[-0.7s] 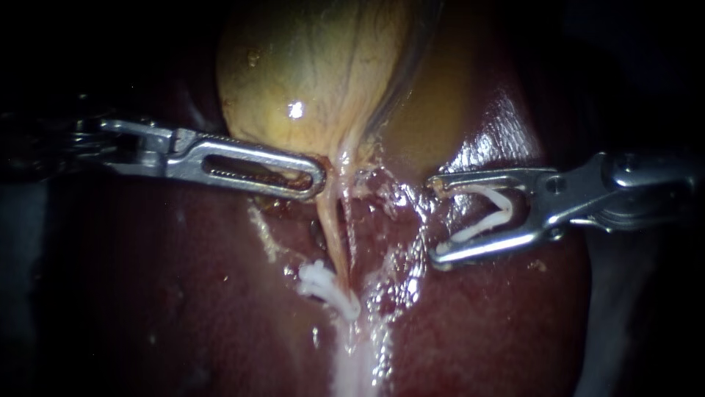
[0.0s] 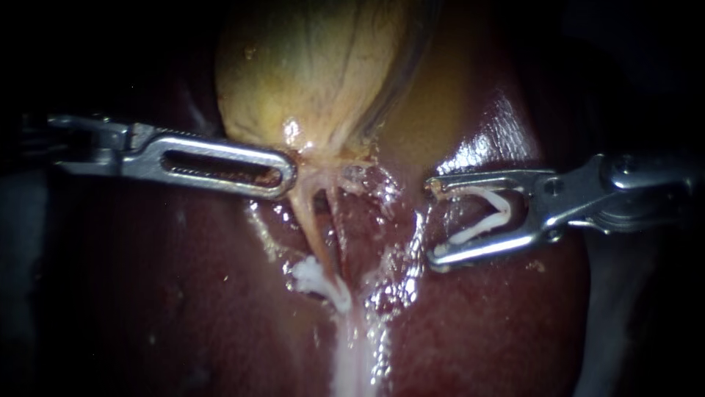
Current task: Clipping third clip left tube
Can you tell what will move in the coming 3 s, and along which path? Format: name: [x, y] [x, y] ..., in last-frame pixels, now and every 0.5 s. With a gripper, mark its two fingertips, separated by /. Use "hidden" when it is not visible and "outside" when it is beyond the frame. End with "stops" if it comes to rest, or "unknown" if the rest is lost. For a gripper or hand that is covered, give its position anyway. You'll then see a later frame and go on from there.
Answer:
white surgical clip: [477, 219] [445, 228] [371, 244] [323, 246] [297, 243] [285, 238] [272, 233]
right gripper: [427, 184]/[430, 264] [398, 195]/[397, 271] [332, 211]/[318, 284] [289, 216]/[273, 283] [263, 220]/[251, 274] [247, 223]/[239, 262] [230, 227]/[227, 250]

